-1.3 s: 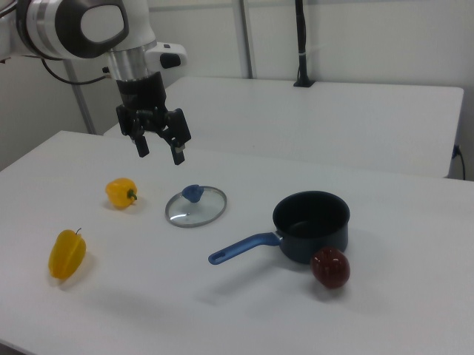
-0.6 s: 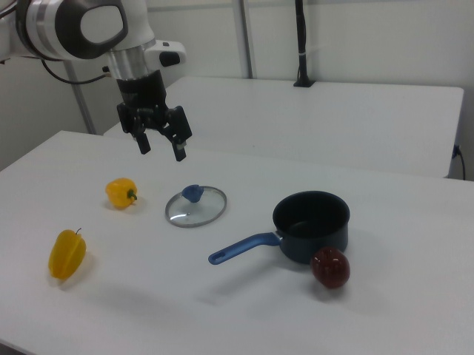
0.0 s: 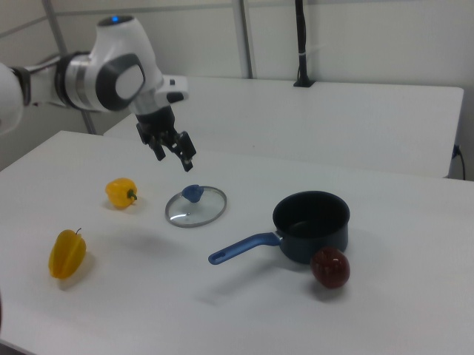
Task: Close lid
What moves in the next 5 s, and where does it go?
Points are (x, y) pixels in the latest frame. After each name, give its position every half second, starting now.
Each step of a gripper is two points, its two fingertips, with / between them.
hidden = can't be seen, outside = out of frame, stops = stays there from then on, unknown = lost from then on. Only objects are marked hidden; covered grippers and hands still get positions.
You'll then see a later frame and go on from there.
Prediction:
glass lid with blue knob: (196, 206) (196, 206) (196, 206) (200, 199) (208, 188) (216, 177) (263, 182) (294, 193) (306, 203) (314, 211) (310, 211)
black robot gripper: (161, 158)/(188, 169) (169, 171)/(195, 181) (177, 183)/(202, 193) (186, 182)/(208, 191) (196, 171)/(215, 179) (206, 161)/(222, 168) (251, 165)/(269, 173) (282, 176)/(302, 185) (293, 186)/(313, 195) (301, 194)/(321, 203) (297, 194)/(317, 204)

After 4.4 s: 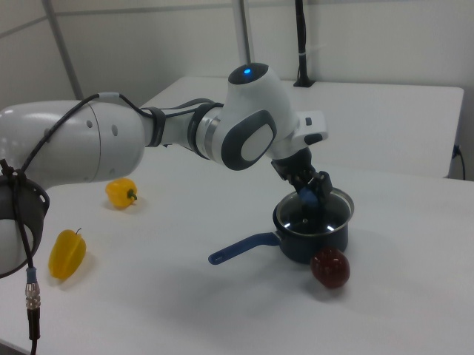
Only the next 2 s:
black robot gripper: (302, 194)/(322, 203) (298, 194)/(318, 204) (282, 190)/(303, 199) (233, 173)/(257, 181) (184, 156)/(212, 163)

